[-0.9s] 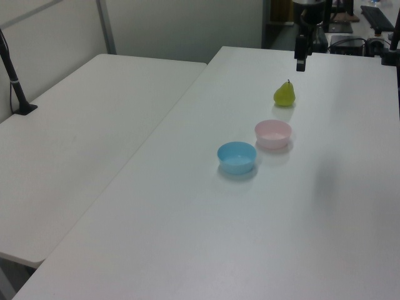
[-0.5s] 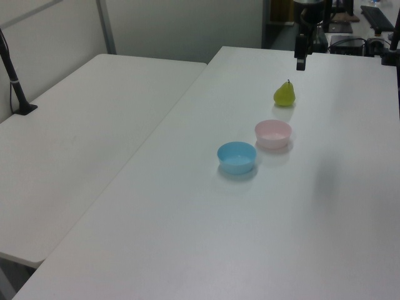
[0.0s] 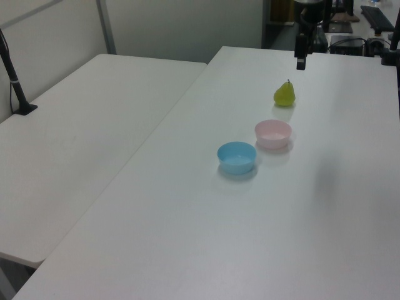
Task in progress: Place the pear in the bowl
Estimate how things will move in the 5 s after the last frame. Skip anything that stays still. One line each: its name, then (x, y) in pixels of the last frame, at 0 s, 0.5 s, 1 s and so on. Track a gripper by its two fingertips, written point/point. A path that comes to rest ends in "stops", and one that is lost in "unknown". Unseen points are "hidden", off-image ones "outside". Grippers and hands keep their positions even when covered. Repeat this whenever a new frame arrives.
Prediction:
green pear: (284, 95) (284, 95) (284, 95) (284, 95) (284, 95) (284, 95) (284, 93) (285, 88) (284, 90) (278, 117) (275, 129)
gripper: (308, 54)/(301, 69) (312, 43)/(308, 56) (313, 45)/(310, 57) (305, 59)/(301, 71) (296, 73)/(291, 86) (289, 84)/(285, 96) (286, 90)/(283, 98) (288, 81)/(286, 90) (285, 86)/(283, 95) (279, 113)/(276, 123) (275, 124)/(271, 135)

